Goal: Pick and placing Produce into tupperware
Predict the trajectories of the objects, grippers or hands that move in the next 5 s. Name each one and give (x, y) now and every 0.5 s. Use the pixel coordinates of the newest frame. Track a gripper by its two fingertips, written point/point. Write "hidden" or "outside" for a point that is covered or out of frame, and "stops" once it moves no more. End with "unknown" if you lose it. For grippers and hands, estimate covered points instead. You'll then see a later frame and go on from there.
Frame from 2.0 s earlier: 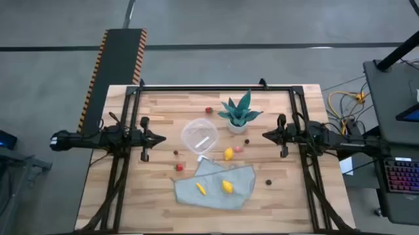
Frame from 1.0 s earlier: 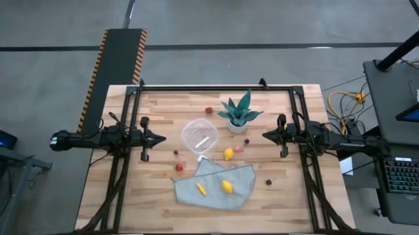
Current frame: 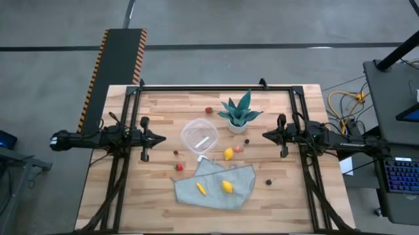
robot's right gripper: (262, 135)/(262, 135) (262, 135)/(262, 135) (262, 135)/(262, 135) (262, 135)/(262, 135) (262, 134)/(262, 134) (262, 134)/(262, 134) (266, 137)/(266, 136) (274, 154)/(270, 145) (279, 166)/(277, 157) (285, 173)/(284, 165) (277, 181)/(277, 172)

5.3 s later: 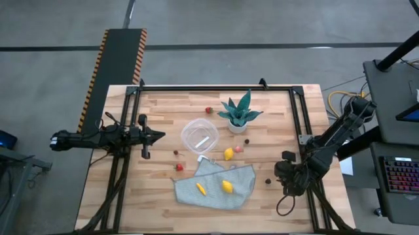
dark cherry: (268, 181) (268, 181) (268, 181) (268, 181) (268, 181) (267, 180) (264, 177) (259, 172) (254, 164) (255, 160) (249, 157)
robot's right gripper: (277, 180)/(277, 172) (275, 181)/(275, 174) (273, 182)/(273, 175) (272, 182)/(272, 176) (272, 180)/(272, 177) (272, 179)/(272, 179) (270, 178)/(270, 178) (261, 173)/(261, 173) (257, 164)/(257, 164) (258, 162)/(258, 162) (253, 158)/(253, 158)

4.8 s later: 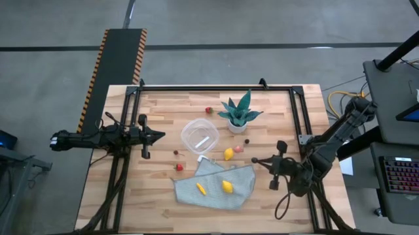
dark cherry: (254, 160) (242, 153) (227, 148) (212, 144) (199, 141) (197, 145) (195, 149) stops
robot's right gripper: (257, 161)/(257, 161) (244, 154)/(244, 154) (228, 146)/(228, 146) (213, 143)/(213, 143) (204, 136)/(204, 136) (202, 143)/(202, 143) (198, 141)/(198, 141) (200, 141)/(200, 141) (201, 144)/(201, 144) stops

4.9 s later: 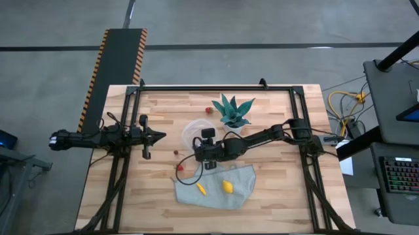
robot's right gripper: (201, 147)/(201, 145) (199, 145)/(199, 142) (217, 143)/(217, 140) (252, 142)/(252, 139) (253, 150)/(254, 147) (252, 144)/(255, 136) (251, 144)/(255, 136) (248, 147)/(252, 139) (245, 144)/(249, 136) stops

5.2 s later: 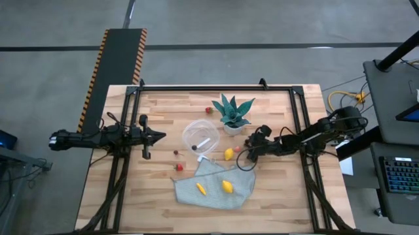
small dark berry: (247, 142) (247, 142) (247, 142) (241, 142) (231, 147) (217, 153) (202, 152) (197, 148) stops
robot's right gripper: (245, 143)/(248, 137) (246, 142)/(247, 139) (246, 142)/(247, 139) (240, 141)/(241, 139) (229, 150)/(230, 147) (218, 157)/(218, 154) (203, 150)/(204, 147) (200, 147)/(200, 144) stops

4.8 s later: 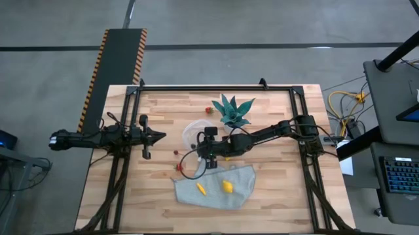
robot's right gripper: (201, 149)/(201, 143) (201, 149)/(201, 143) (199, 149)/(199, 144) (202, 154)/(202, 149) (229, 149)/(229, 144) (248, 147)/(249, 142) (249, 153)/(251, 144) (243, 155)/(245, 146) (237, 155)/(239, 145) stops

